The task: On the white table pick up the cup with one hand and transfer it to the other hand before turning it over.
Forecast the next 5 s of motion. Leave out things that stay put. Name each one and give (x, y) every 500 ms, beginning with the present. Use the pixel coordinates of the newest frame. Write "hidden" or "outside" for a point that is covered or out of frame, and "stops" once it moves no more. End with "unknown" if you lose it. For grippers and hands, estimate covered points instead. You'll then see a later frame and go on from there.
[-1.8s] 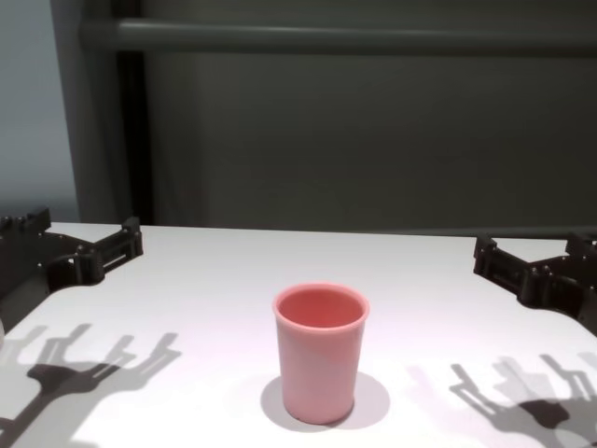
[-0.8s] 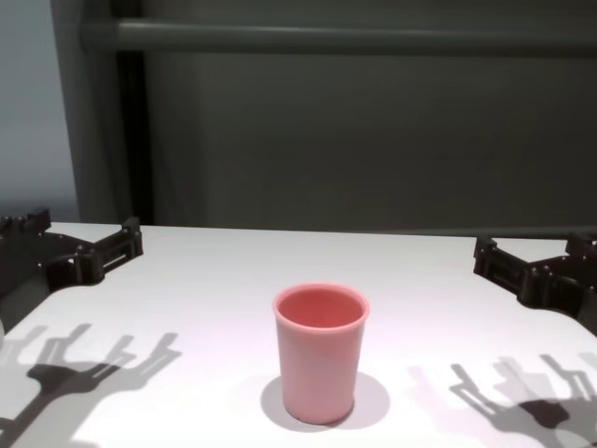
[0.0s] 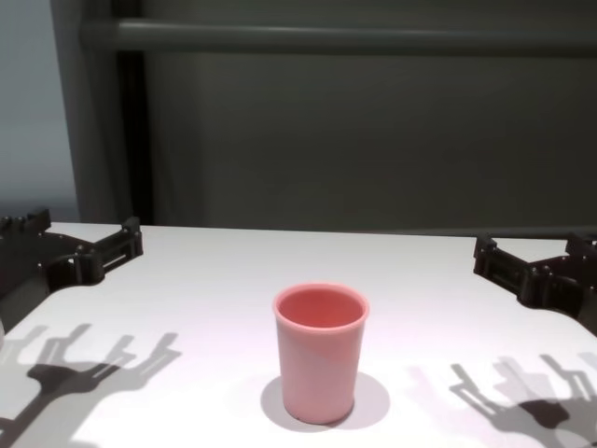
robot's left gripper: (88, 226) (88, 226) (88, 226) (88, 227) (88, 226) (89, 237) (99, 221) (126, 187) (148, 188) (193, 182) (235, 212)

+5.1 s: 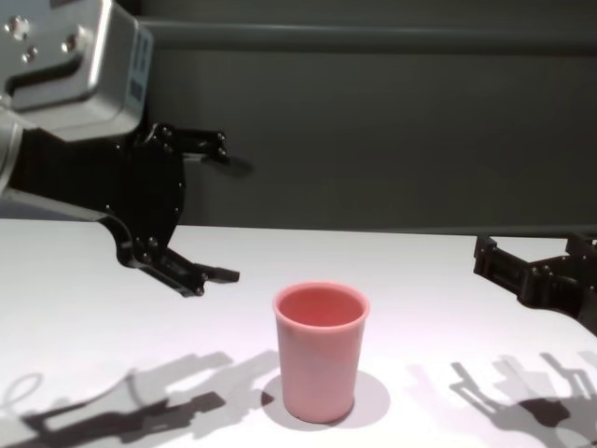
robot's left gripper: (239, 221) (255, 265) (275, 296) (292, 309) (293, 342) (297, 338) (294, 344) (292, 337) (296, 351) (295, 353) (305, 348)

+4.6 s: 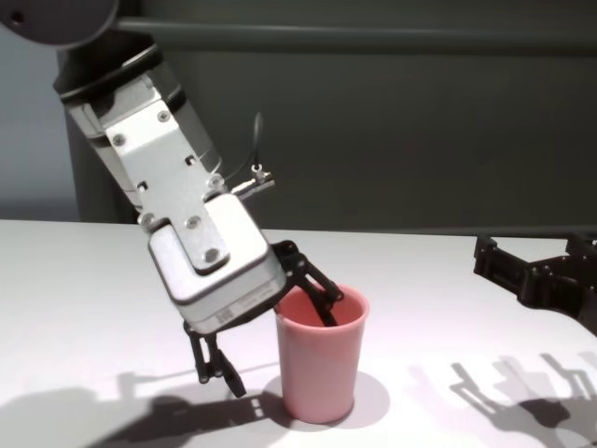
pink plastic cup: (320, 353) (318, 352) (315, 351) (315, 346) (325, 323) (335, 300) (346, 265) (363, 185) (372, 133) (375, 111) (383, 100)
robot's left gripper: (295, 353) (306, 345) (299, 348) (291, 355) (294, 355) (311, 336) (319, 290) (346, 207) (356, 147) (360, 127) (382, 122)

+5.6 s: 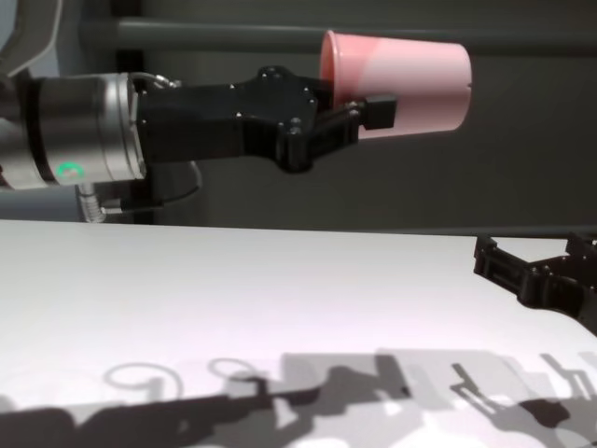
pink plastic cup: (394, 86) (395, 61) (390, 44) (388, 34) stops
robot's left gripper: (382, 105) (377, 82) (368, 60) stops
robot's right gripper: (534, 250) (534, 250) (534, 250) (534, 250) (534, 250) (534, 250) (534, 237) (539, 210) (527, 164) (521, 137) (497, 126)

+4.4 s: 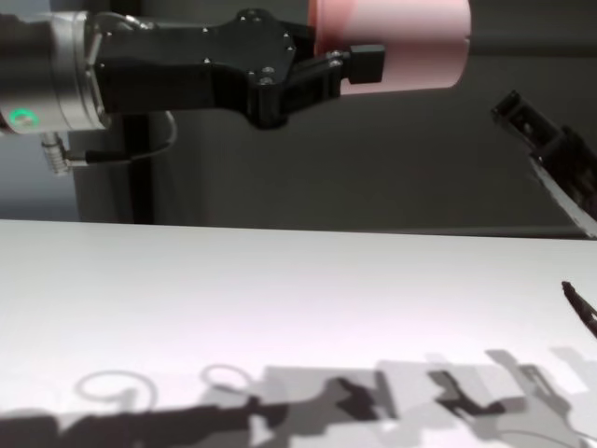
robot's right gripper: (521, 140) (512, 123) (493, 121) (499, 121) (507, 131) (521, 160) (531, 150) (522, 125) (488, 104) (474, 82) (465, 76)

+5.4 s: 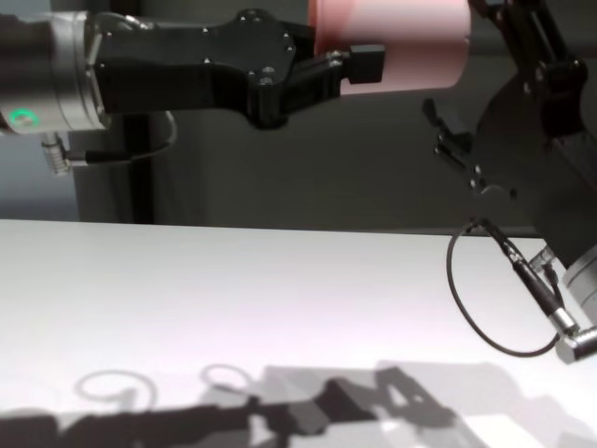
robot's right gripper: (465, 65) (468, 55) (453, 38) (444, 38) (440, 46) (436, 47) stops

